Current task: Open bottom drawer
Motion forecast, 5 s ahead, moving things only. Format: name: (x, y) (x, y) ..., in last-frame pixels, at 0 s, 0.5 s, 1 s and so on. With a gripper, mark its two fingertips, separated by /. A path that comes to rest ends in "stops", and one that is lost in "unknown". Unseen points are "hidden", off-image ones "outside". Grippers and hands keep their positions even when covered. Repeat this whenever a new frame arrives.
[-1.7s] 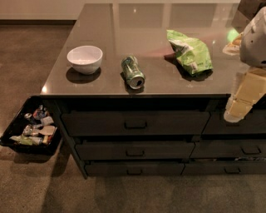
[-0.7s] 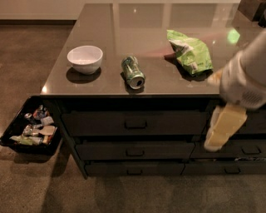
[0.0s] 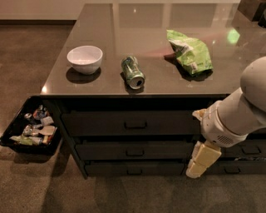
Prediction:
robot gripper: (193, 114)/(191, 176) (180, 138)/(175, 196) (170, 149)/(164, 203) (164, 154)/(158, 205) (163, 158)/(156, 208) (160, 169)/(153, 211) (159, 171)/(150, 211) (159, 169)/(150, 210) (160, 166)/(151, 202) (159, 165)/(150, 201) (156, 161)/(148, 195)

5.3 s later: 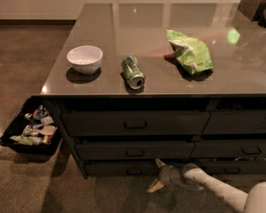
dark gray drawer: (134, 168) (134, 168) (134, 168) (134, 168) (134, 168) (134, 171) (135, 174) stops
robot gripper: (156, 159)/(148, 191) (156, 159)/(148, 189) (155, 159)/(148, 187) (155, 159)/(150, 189) (154, 159)/(151, 192) (154, 165)/(153, 198) (155, 170)/(155, 203) (155, 173)/(156, 207) (159, 181)/(159, 209) (163, 188)/(162, 211) (161, 184)/(160, 209)

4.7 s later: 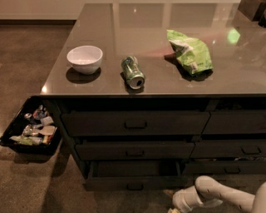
dark gray drawer: (135, 176) (135, 176) (135, 176) (135, 176) (135, 176) (135, 177) (135, 180) (135, 181) (135, 183) (135, 185) (135, 187)
robot gripper: (164, 191)/(162, 211) (160, 181)/(159, 207) (155, 171)/(156, 201) (151, 165)/(154, 197) (151, 169)/(154, 202) (153, 175)/(156, 208) (155, 180)/(158, 211) (156, 183)/(158, 211) (155, 185)/(158, 211) (153, 189)/(158, 211) (156, 197)/(160, 211)

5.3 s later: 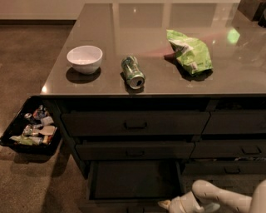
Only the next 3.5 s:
robot gripper: (158, 203)/(162, 211) (156, 204)/(161, 211) (156, 195)/(160, 211) (156, 189)/(160, 211) (153, 190)/(158, 211) (154, 196)/(159, 211) (154, 202)/(159, 211) (157, 206)/(162, 211)

